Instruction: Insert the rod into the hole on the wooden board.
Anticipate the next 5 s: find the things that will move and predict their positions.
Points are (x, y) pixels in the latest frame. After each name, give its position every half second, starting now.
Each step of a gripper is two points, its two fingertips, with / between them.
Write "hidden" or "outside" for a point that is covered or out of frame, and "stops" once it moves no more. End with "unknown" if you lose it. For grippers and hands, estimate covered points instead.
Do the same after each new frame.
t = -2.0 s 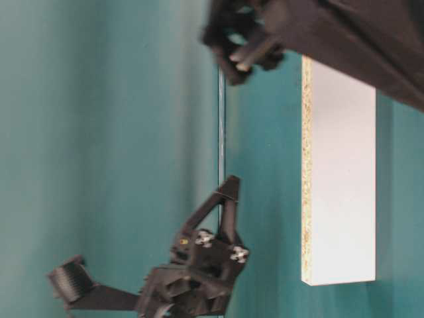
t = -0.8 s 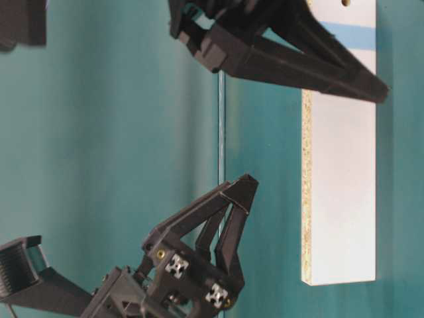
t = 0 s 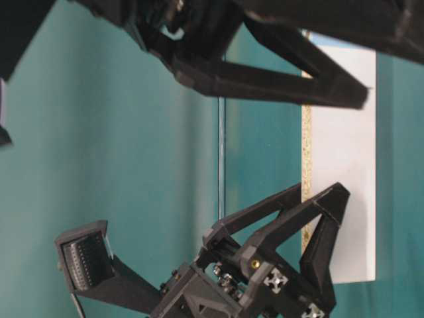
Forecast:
left gripper: (344, 187)/(309, 185) (346, 188)/(309, 186) (346, 189)/(309, 187) (348, 189)/(311, 189) (350, 190)/(312, 189) (356, 194)/(315, 193) (363, 199)/(318, 198) stops
right gripper: (423, 70)/(364, 98) (423, 163)/(423, 169) (423, 212)/(423, 213) (423, 227)/(423, 227) (423, 258)/(423, 256) (423, 268)/(423, 264) (423, 271)/(423, 268) (423, 276)/(423, 273) (423, 278)/(423, 276) stops

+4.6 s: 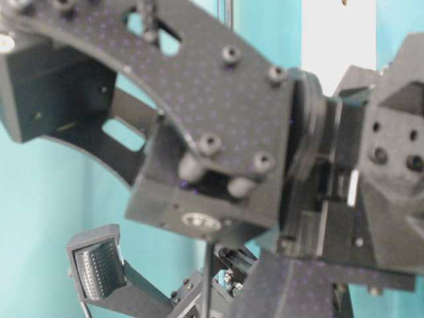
wooden dowel rod: hidden hidden (406, 295) (330, 239) (238, 221) (163, 160) (156, 120) (170, 94) (180, 82) (188, 77) (218, 66)
left gripper: (365, 200)/(318, 199) (366, 201)/(319, 199) (366, 201)/(319, 199) (366, 201)/(319, 199) (366, 201)/(319, 199) (363, 199)/(318, 198) (352, 195)/(313, 196) (349, 194)/(313, 195) (346, 195)/(316, 196) (343, 195)/(322, 197) (342, 195)/(323, 197)
right gripper: (423, 278)/(423, 277) (423, 282)/(423, 280) (400, 306)/(390, 294) (321, 269)/(315, 254) (226, 252)/(229, 239) (143, 184)/(152, 173) (134, 142)/(145, 133) (148, 114)/(159, 106) (160, 101)/(170, 93) (169, 95)/(179, 87) (199, 82)/(208, 75)

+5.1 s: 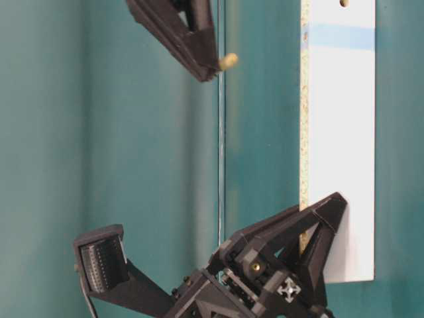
wooden dowel rod: (225, 64) (253, 56) (264, 43) (281, 40) (291, 42) (294, 43) (298, 42) (301, 42) (301, 41) (302, 41) (305, 39)
right gripper: (205, 79)/(215, 72) (233, 71)/(243, 64) (244, 58)/(254, 51) (261, 55)/(271, 48) (271, 58)/(281, 50) (273, 60)/(285, 52) (277, 60)/(289, 52) (281, 58)/(292, 50) (280, 54)/(291, 47) (281, 53)/(292, 46) (290, 49)/(299, 42)

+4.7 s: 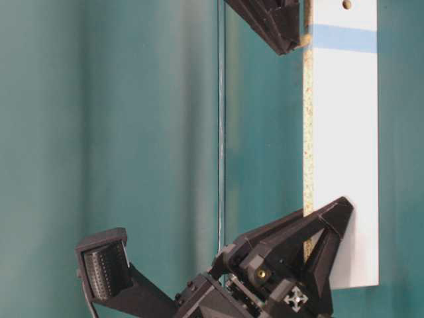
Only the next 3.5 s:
left gripper: (348, 200)/(328, 200) (348, 199)/(328, 199) (349, 201)/(329, 201) (350, 201)/(329, 201) (350, 202)/(329, 202) (346, 206)/(322, 204) (334, 215)/(303, 209) (322, 224)/(285, 215)
right gripper: (282, 54)/(293, 46) (296, 45)/(304, 38) (299, 47)/(306, 40) (310, 29)/(302, 34) (322, 11)/(297, 27) (320, 0)/(286, 20) (300, 0)/(265, 13) (280, 0)/(244, 5)

